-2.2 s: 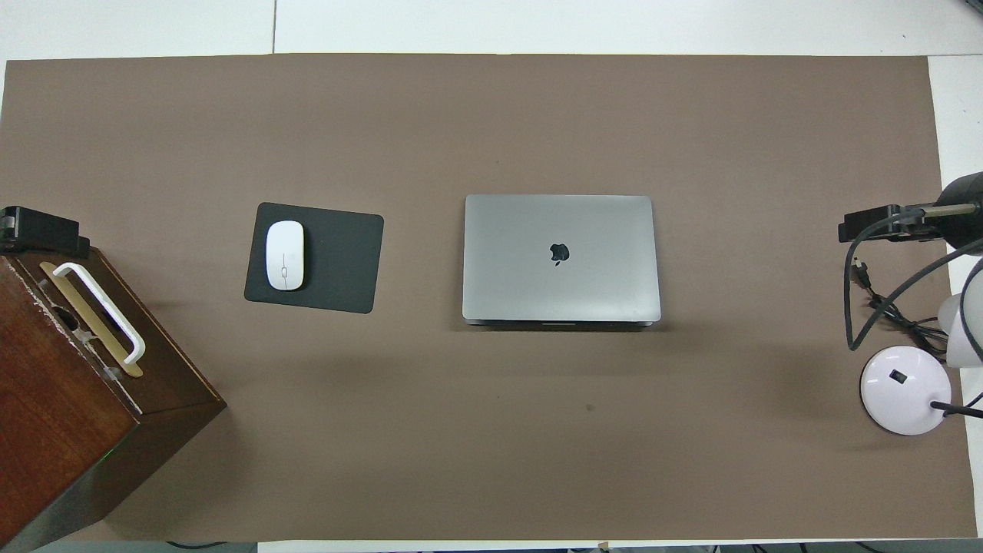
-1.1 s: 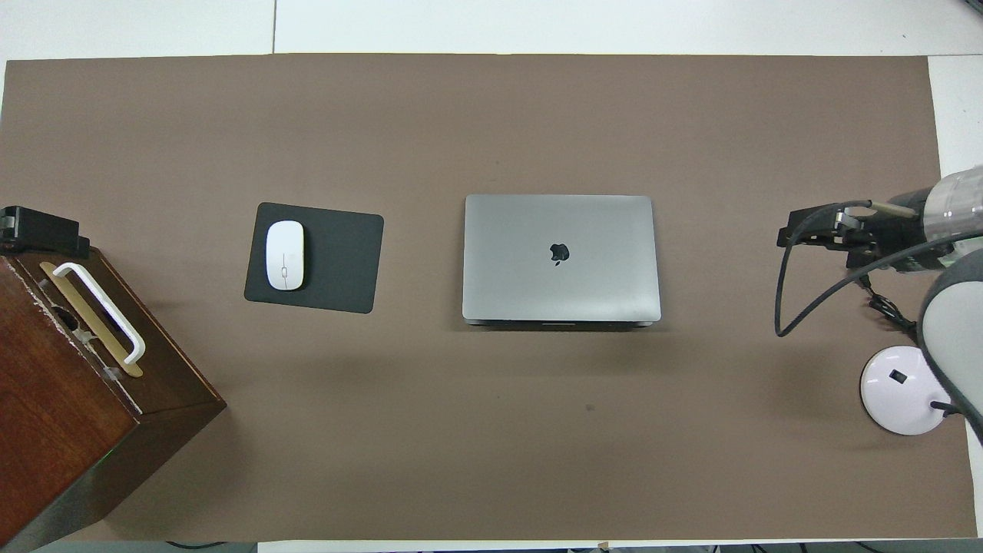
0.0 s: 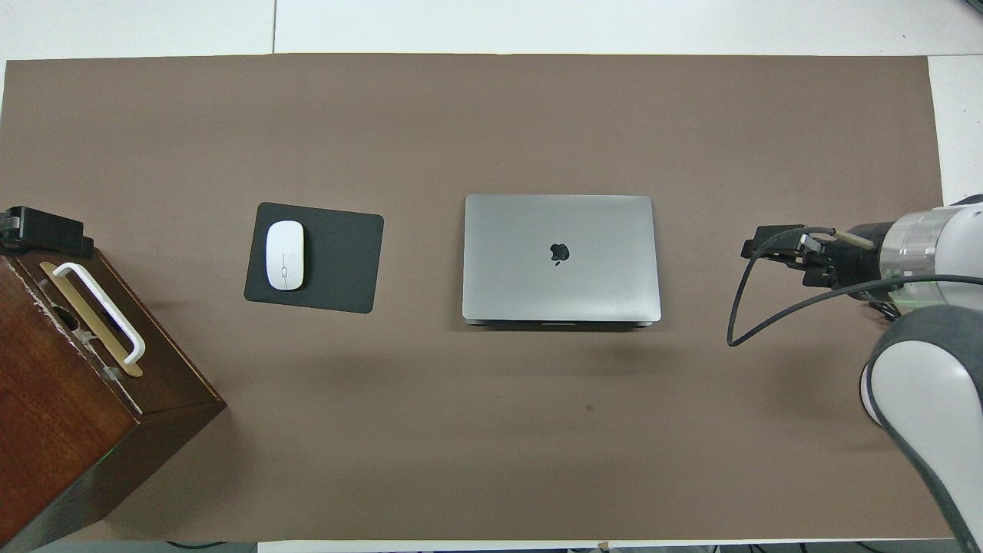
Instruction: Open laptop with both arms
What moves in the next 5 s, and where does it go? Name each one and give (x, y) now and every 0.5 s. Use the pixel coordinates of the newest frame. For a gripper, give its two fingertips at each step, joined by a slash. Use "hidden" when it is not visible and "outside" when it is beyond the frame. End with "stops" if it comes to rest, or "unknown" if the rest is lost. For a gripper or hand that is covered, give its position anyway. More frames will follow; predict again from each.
robot's left gripper: (81, 248)/outside (72, 255)/(25, 259) (69, 258)/(69, 258) (147, 270)/(147, 270) (245, 277)/(244, 277) (321, 292)/(320, 292) (376, 301)/(375, 301) (413, 310)/(413, 310) (445, 327)/(445, 327) (459, 324)/(459, 324) (468, 317)/(467, 317)
robot's right gripper: (788, 279)/(733, 255) (745, 312)/(695, 291) (704, 333)/(669, 301) (657, 365)/(625, 325) (651, 375)/(619, 333) (638, 364)/(606, 324) (630, 358)/(598, 320) stops

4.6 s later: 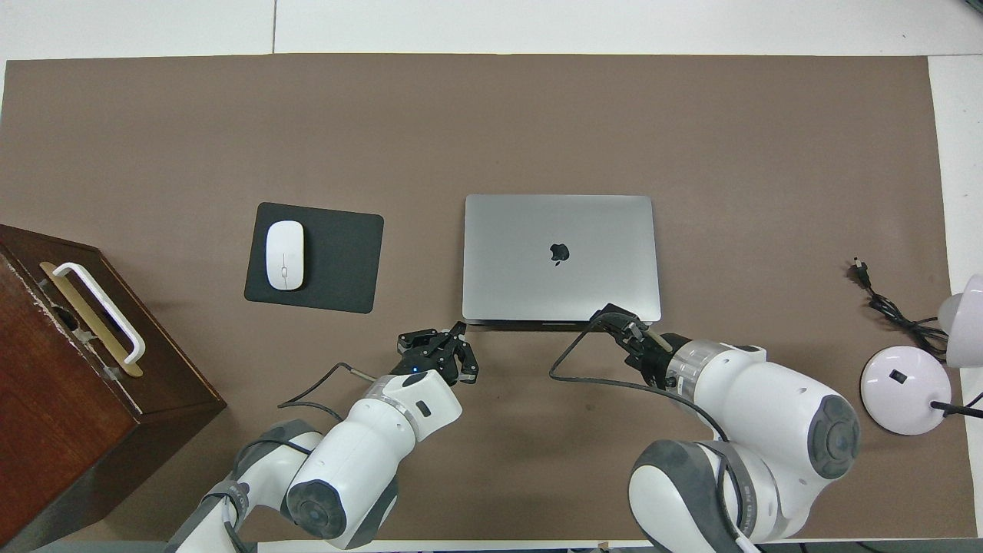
robot's left gripper: (462, 323)/(462, 323) (470, 315)/(469, 315) (473, 305)/(472, 305) stops
robot's right gripper: (627, 354)/(595, 317) (627, 355)/(595, 318) (627, 354)/(595, 317) (622, 355)/(589, 319) (620, 354)/(588, 317) (618, 350)/(586, 313) (615, 347)/(583, 311) (614, 343)/(582, 307) (610, 335)/(578, 298) (609, 334)/(577, 297) (605, 325)/(573, 288)

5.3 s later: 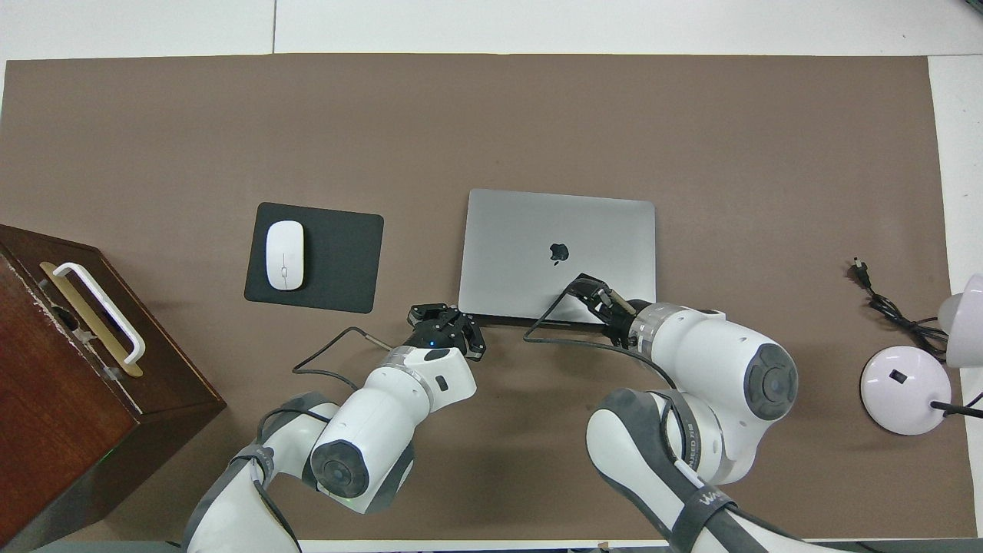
robot's right gripper: (603, 325)/(572, 288) (600, 320)/(568, 283) (592, 303)/(561, 265) (591, 301)/(559, 263) (582, 295)/(549, 257) (582, 288)/(549, 248) (581, 280)/(547, 239) (584, 269)/(550, 227) (587, 252)/(553, 209) (585, 232)/(551, 188) (579, 219)/(545, 174)

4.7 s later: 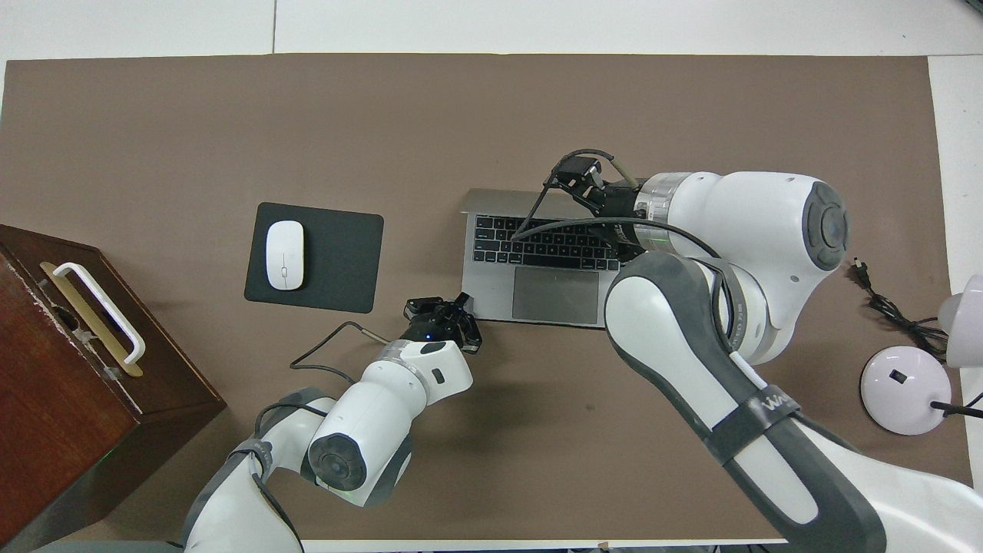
silver laptop: (561, 258) (562, 258) (562, 255) (562, 250) (563, 245) (564, 241) stops
robot's right gripper: (583, 227)/(549, 183) (575, 212)/(541, 167) (572, 206)/(537, 161) (579, 194)/(541, 150) (599, 183)/(554, 144) (613, 177)/(565, 142) (628, 170)/(575, 142) (632, 168)/(578, 142) (634, 167)/(580, 142) (639, 160)/(587, 130) (617, 155)/(580, 101)

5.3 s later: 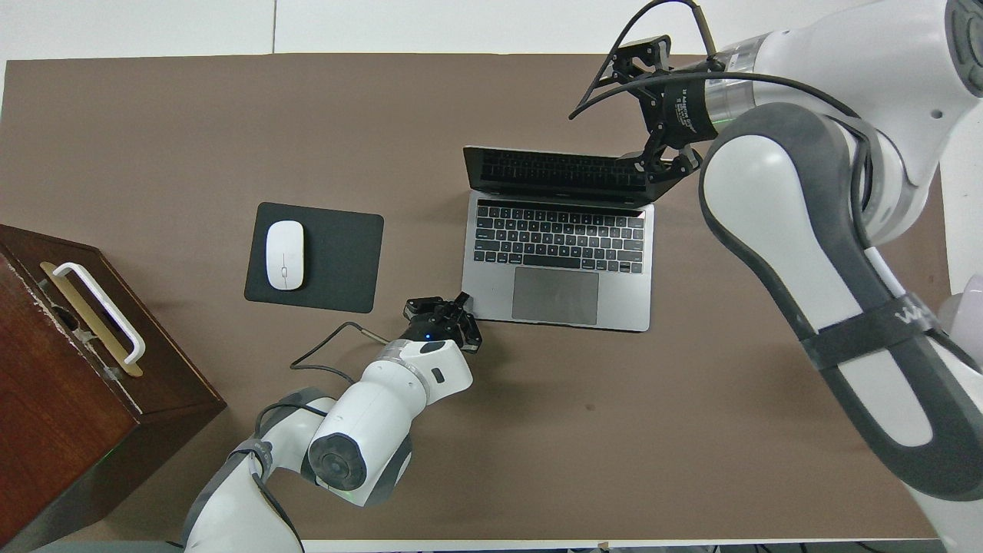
robot's left gripper: (464, 294)/(463, 293) (463, 291)/(463, 290) (463, 290)/(463, 290) (475, 285)/(474, 284) (478, 285)/(477, 285) (475, 294)/(474, 294) (435, 293)/(435, 293) (337, 258)/(337, 258) (193, 268)/(170, 267) (116, 284)/(32, 284) (55, 269)/outside
robot's right gripper: (621, 156)/(600, 87) (727, 174)/(692, 106) (874, 165)/(799, 143) (964, 135)/(876, 147) (944, 157)/(861, 163) (937, 171)/(857, 173) (925, 189)/(845, 185) (889, 193)/(808, 185) (885, 192)/(804, 189) (893, 192)/(812, 194) (892, 194)/(810, 196)

